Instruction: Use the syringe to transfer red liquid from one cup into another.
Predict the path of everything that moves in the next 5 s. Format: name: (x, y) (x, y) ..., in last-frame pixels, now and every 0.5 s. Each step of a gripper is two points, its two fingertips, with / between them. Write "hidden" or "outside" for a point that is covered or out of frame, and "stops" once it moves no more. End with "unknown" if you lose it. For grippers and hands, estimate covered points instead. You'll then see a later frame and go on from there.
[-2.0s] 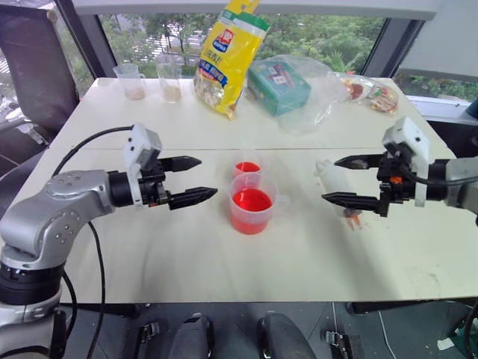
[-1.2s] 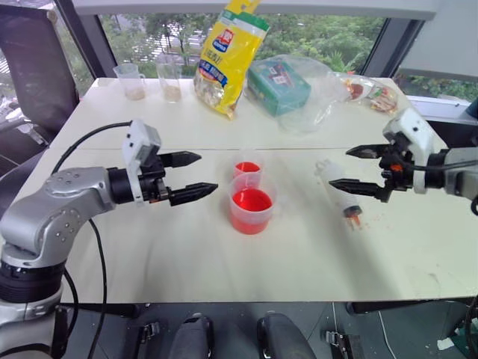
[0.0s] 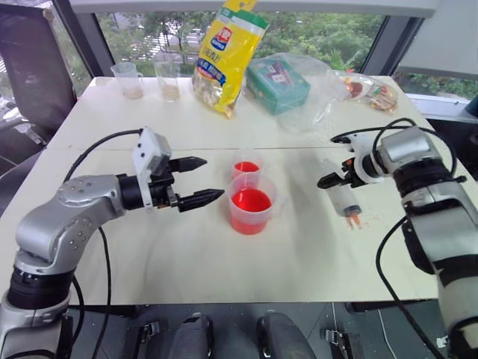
clear plastic syringe: (339, 190) (338, 188) (311, 124) (264, 111) (252, 174) (249, 180) (252, 179) (254, 176) (255, 172) (255, 170) (254, 159)
left gripper: (208, 162)/(225, 191) (202, 159)/(220, 189) (194, 129)/(212, 157) (208, 105)/(225, 132) (219, 107)/(234, 135) (235, 120)/(246, 145) (252, 130)/(259, 145) (256, 136)/(259, 140) (256, 130)/(259, 134) (255, 127)/(258, 131) (242, 124)/(248, 134)
right gripper: (340, 172)/(317, 185) (335, 173)/(319, 184) (311, 110)/(294, 118) (270, 99)/(244, 114) (256, 158)/(236, 172) (252, 164)/(232, 178) (256, 163)/(237, 177) (259, 161)/(239, 176) (260, 160)/(240, 174) (260, 162)/(241, 175) (260, 153)/(240, 167)

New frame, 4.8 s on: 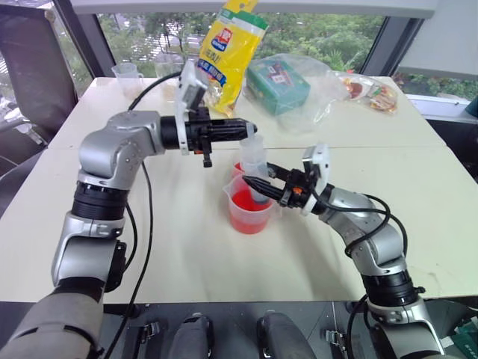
clear plastic syringe: (255, 170) (252, 139) (255, 97) (250, 107) (247, 122) (247, 125) (247, 126) (248, 128) (247, 128) (244, 113) (289, 106)
left gripper: (255, 125)/(258, 129) (217, 123)/(229, 143) (200, 116)/(217, 141) (225, 86)/(243, 112) (244, 77)/(257, 95) (252, 84)/(258, 89) (255, 87)/(259, 91) (255, 93)/(259, 96) (248, 93)/(257, 105) (222, 99)/(237, 120) (209, 123)/(225, 148)
right gripper: (261, 162)/(241, 177) (259, 135)/(237, 149) (261, 95)/(239, 105) (255, 102)/(235, 111) (251, 116)/(232, 125) (251, 119)/(232, 128) (253, 118)/(234, 128) (253, 117)/(234, 128) (252, 115)/(233, 125) (250, 99)/(229, 110) (292, 93)/(273, 104)

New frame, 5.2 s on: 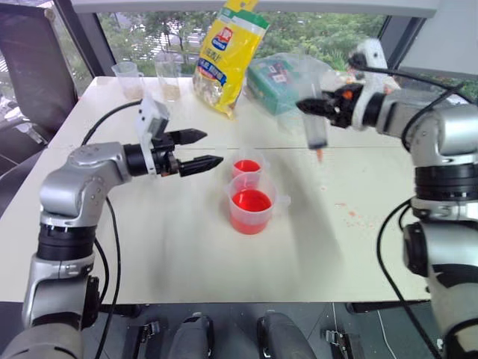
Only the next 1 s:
clear plastic syringe: (312, 107) (344, 185) (341, 190)
left gripper: (208, 134)/(223, 159) (212, 142)/(229, 168) (214, 147)/(230, 173)
right gripper: (314, 94)/(296, 105) (343, 169)/(326, 178) (344, 164)/(320, 174)

